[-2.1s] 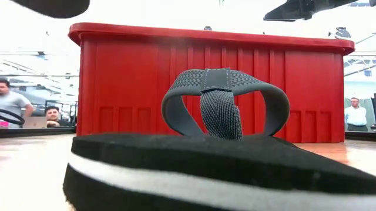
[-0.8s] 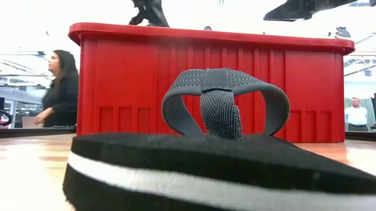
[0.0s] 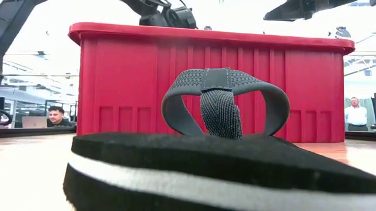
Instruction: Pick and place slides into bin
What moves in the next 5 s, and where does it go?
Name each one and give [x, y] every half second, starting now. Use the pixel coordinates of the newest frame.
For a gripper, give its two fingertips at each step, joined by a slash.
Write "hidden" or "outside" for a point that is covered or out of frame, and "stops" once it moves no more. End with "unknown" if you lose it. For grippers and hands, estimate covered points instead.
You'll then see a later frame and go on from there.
robot's left gripper: [186, 82]/[186, 82] [186, 85]/[186, 85] [181, 90]/[181, 90] [182, 90]/[183, 90] [180, 91]/[185, 88] [188, 77]/[192, 74] [168, 65]/[172, 62] [150, 84]/[154, 84] [144, 99]/[148, 100] [156, 100]/[160, 100] [158, 73]/[161, 72]

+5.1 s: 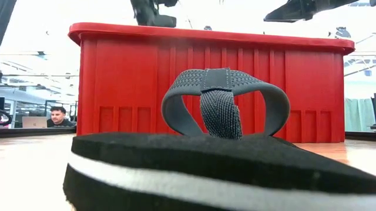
black flip-flop with gray strap: [219, 156] [219, 156] [219, 156] [219, 156] [219, 156] [219, 156] [220, 157] [222, 157] [222, 158] [210, 148] [197, 26]
robot's left gripper: [160, 63]/[163, 62] [170, 10]/[170, 1] outside outside [239, 49]/[249, 22] [236, 75]/[246, 52] [238, 101]/[251, 79] [244, 97]/[259, 75] [249, 98]/[262, 79] [267, 68]/[267, 67] outside
robot's right gripper: [265, 16]/[263, 18] [266, 10]/[264, 12] outside/[270, 2] outside/[270, 4] [278, 2]/[271, 7] stops

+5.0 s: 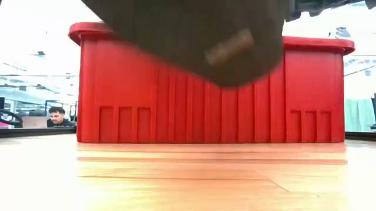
black flip-flop with gray strap: [197, 26] [175, 8] [152, 5] hidden hidden hidden hidden hidden hidden hidden hidden
robot's left gripper: outside outside outside [152, 38]/[152, 38] [146, 72]/[146, 72] [144, 79]/[144, 79] [140, 85]/[140, 85] [140, 85]/[141, 85] [138, 85]/[143, 84] [137, 71]/[143, 69] [135, 33]/[136, 32]
robot's right gripper: [277, 3]/[271, 8] [277, 2]/[270, 7] [277, 3]/[270, 7] [277, 2]/[270, 7] [277, 3]/[270, 7] [277, 3]/[270, 7] [277, 3]/[271, 7] [277, 3]/[271, 7] [277, 3]/[270, 7] outside/[271, 4] outside

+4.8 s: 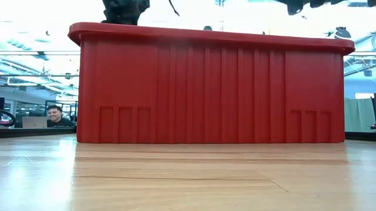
robot's left gripper: [136, 50]/[140, 48] [126, 10]/[126, 10] outside outside outside outside outside outside outside outside outside

